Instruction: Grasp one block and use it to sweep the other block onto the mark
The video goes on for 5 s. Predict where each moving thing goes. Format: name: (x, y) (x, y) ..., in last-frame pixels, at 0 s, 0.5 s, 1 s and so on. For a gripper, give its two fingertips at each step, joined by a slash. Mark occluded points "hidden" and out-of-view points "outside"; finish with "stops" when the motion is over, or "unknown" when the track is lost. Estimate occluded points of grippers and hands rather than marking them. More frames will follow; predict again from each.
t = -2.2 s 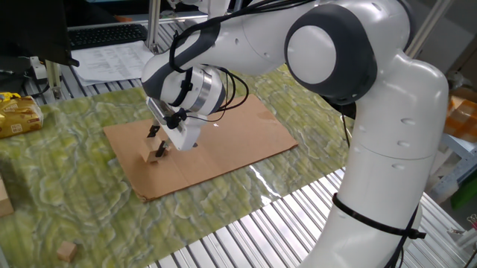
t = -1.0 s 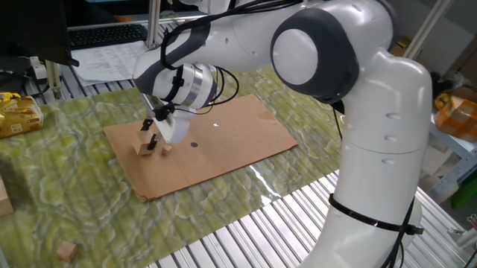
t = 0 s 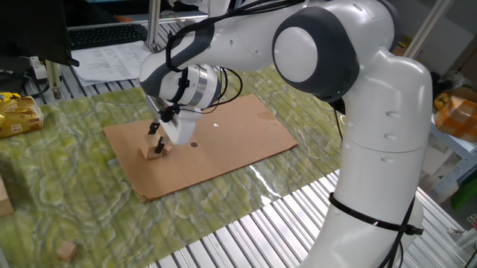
large wooden block: (152, 147) (157, 144) (162, 142) (166, 138) (157, 142) (159, 141) (166, 138) (170, 137) (174, 136) (177, 135) (180, 133)
small wooden cube: (167, 150) (171, 148) (175, 147) (179, 145) (180, 145) (180, 145) (181, 145) (184, 144) (187, 143) stops
gripper: (157, 151)/(150, 140) (165, 146)/(158, 136) (169, 145)/(161, 135) (170, 142)/(162, 133) (159, 147)/(152, 137) (168, 143)/(161, 133) (173, 140)/(165, 131) (176, 140)/(168, 131) (180, 138)/(172, 129) (183, 137)/(175, 129) (186, 135)/(178, 126)

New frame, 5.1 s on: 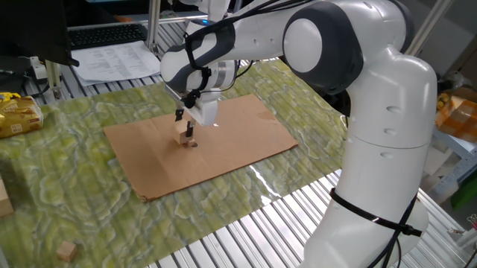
large wooden block: (181, 132) (180, 132) (178, 134) (178, 135) (177, 136) (176, 136) (180, 134) (185, 132) (192, 127) (196, 125) (200, 122)
gripper: (187, 135)/(179, 126) (185, 135)/(177, 126) (182, 137)/(174, 128) (185, 137)/(178, 128) (180, 140)/(172, 131) (185, 137)/(174, 129) (189, 134)/(176, 128) (195, 131)/(180, 126) (201, 126)/(186, 123) (211, 118)/(196, 117) (216, 114)/(202, 115)

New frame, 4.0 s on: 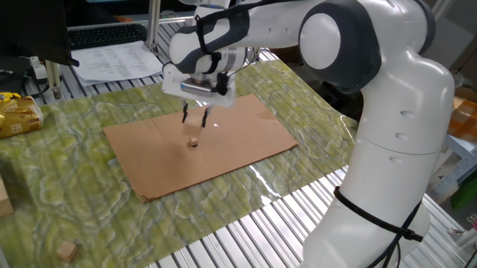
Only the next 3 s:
large wooden block: (192, 127) (196, 125) (200, 122) (203, 120) (207, 117) stops
gripper: (200, 127)/(185, 124) (209, 120)/(194, 118) (215, 115)/(200, 115) (217, 112)/(204, 115) stops

